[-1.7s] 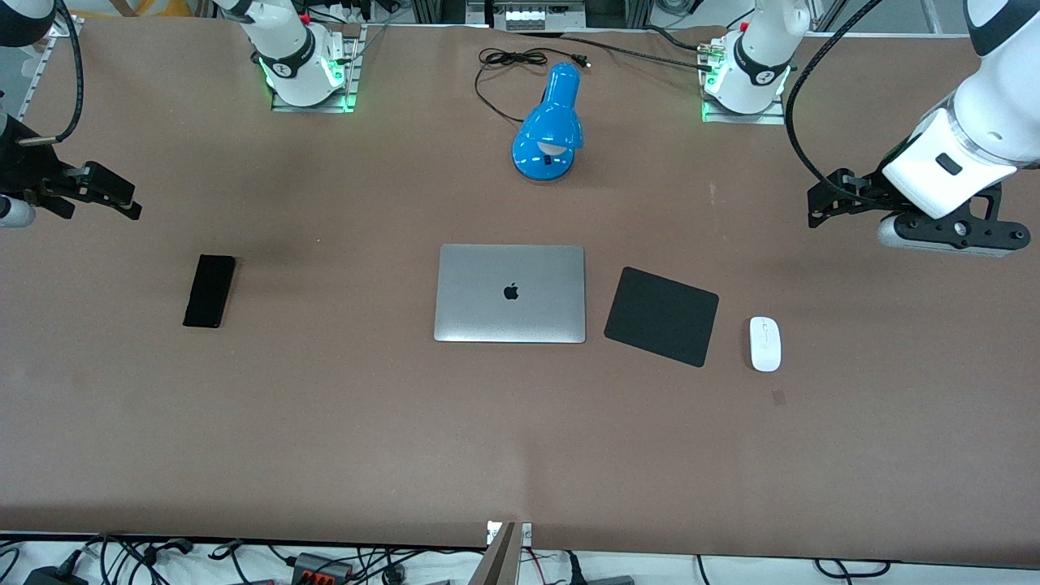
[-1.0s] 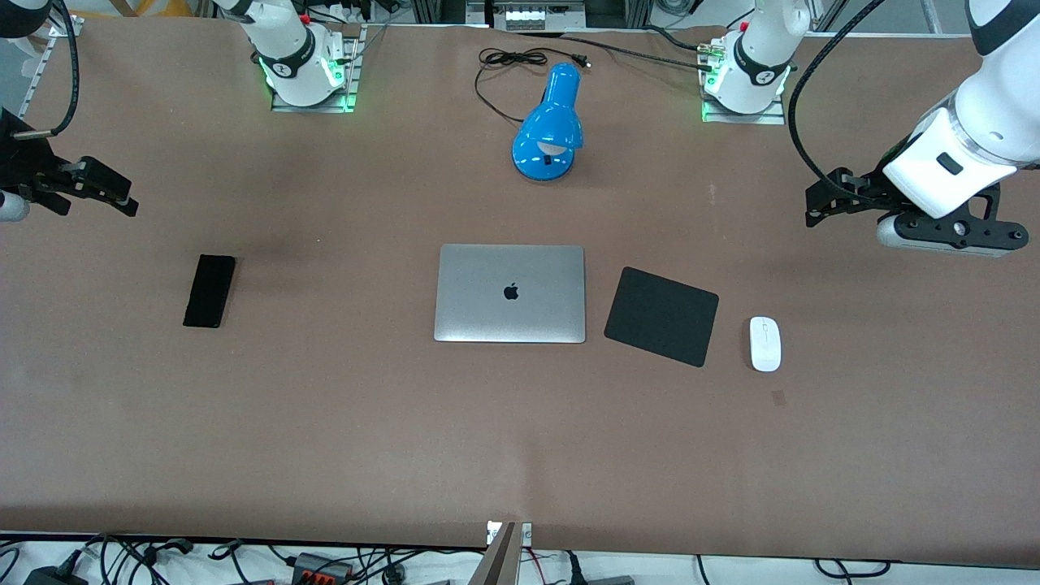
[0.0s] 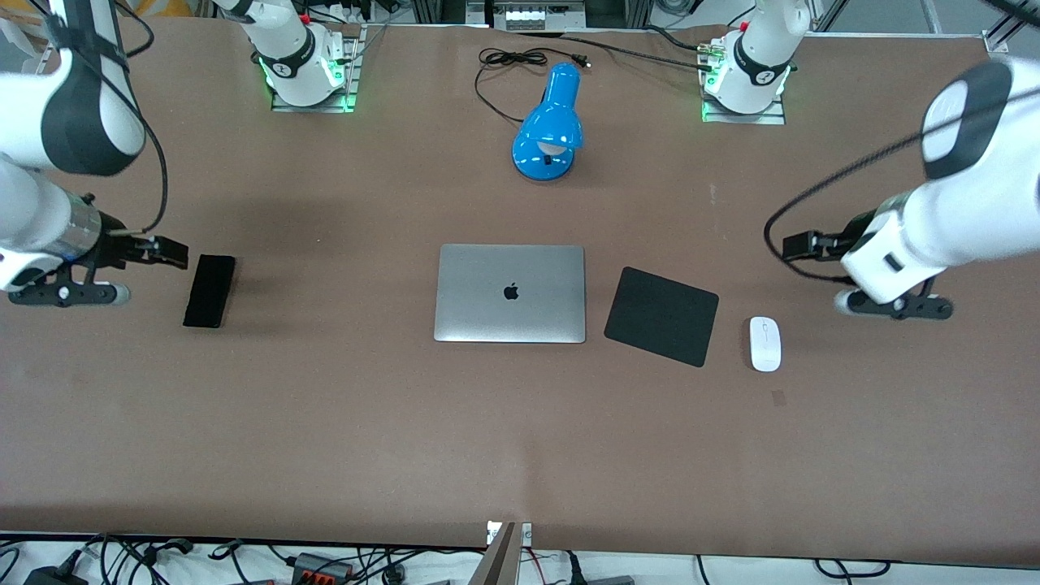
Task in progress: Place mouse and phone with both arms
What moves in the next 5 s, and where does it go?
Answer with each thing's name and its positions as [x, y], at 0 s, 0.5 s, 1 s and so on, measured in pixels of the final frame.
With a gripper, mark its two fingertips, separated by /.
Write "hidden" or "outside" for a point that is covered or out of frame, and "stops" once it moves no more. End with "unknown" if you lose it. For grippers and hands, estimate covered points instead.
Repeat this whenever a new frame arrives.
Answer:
black phone: [210, 291] [210, 291] [210, 291] [210, 291] [210, 291] [210, 291] [210, 291] [222, 293] [289, 298] [360, 300] [397, 297]
white mouse: [765, 343] [765, 343] [765, 343] [765, 343] [765, 343] [765, 343] [767, 343] [751, 328] [703, 310] [665, 300] [663, 304]
robot's left gripper: [785, 256]/[842, 260] [747, 308]/[793, 311] [738, 323]/[782, 328] [743, 331]/[785, 336] [741, 332]/[783, 337] [744, 337]/[786, 343] [749, 337]/[784, 342] [742, 326]/[768, 328] [667, 294]/[694, 293] [646, 298]/[672, 297] [648, 301]/[686, 299]
robot's right gripper: [126, 263]/[182, 264] [157, 292]/[203, 296] [169, 286]/[210, 293] [177, 282]/[216, 289] [186, 282]/[225, 290] [190, 285]/[228, 292] [193, 286]/[225, 292] [203, 289]/[235, 293] [265, 301]/[301, 299] [345, 301]/[379, 299] [380, 295]/[414, 294]

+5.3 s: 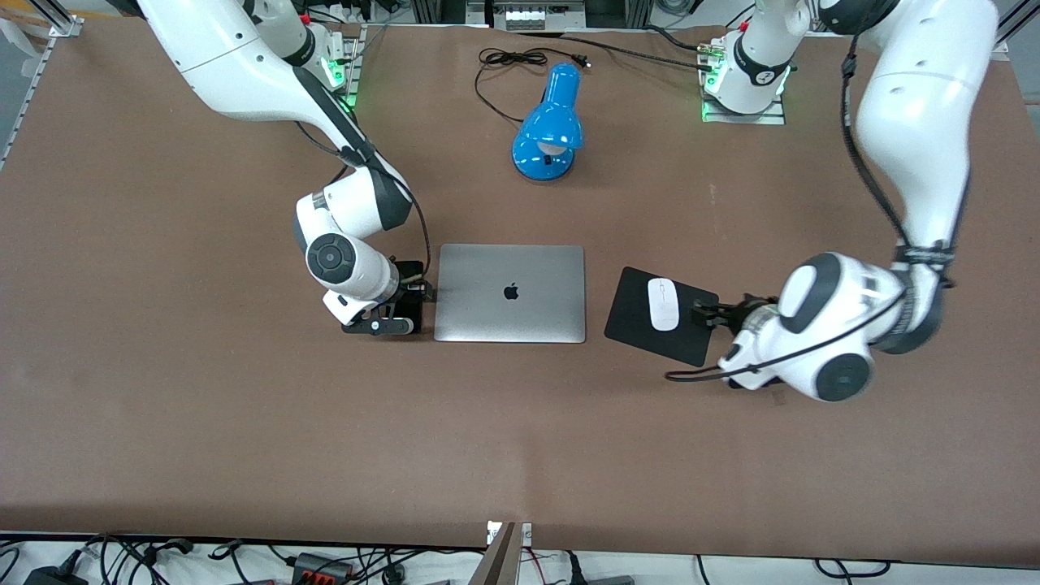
robot's left gripper: [697, 304]/[742, 298] [767, 280]/[825, 276] [799, 233]/[862, 227] [772, 223]/[832, 222] [796, 232]/[857, 235] [794, 231]/[855, 235] [789, 226]/[852, 230] [796, 228]/[859, 230] [798, 226]/[861, 228] [806, 224]/[871, 231] [810, 216]/[877, 225]
robot's right gripper: [387, 295]/[420, 295] [391, 294]/[424, 294] [387, 295]/[423, 295] [347, 304]/[392, 307] [240, 303]/[292, 310] [120, 299]/[178, 304] [40, 271]/[107, 274] [68, 249]/[131, 250] [70, 233]/[133, 234] stops

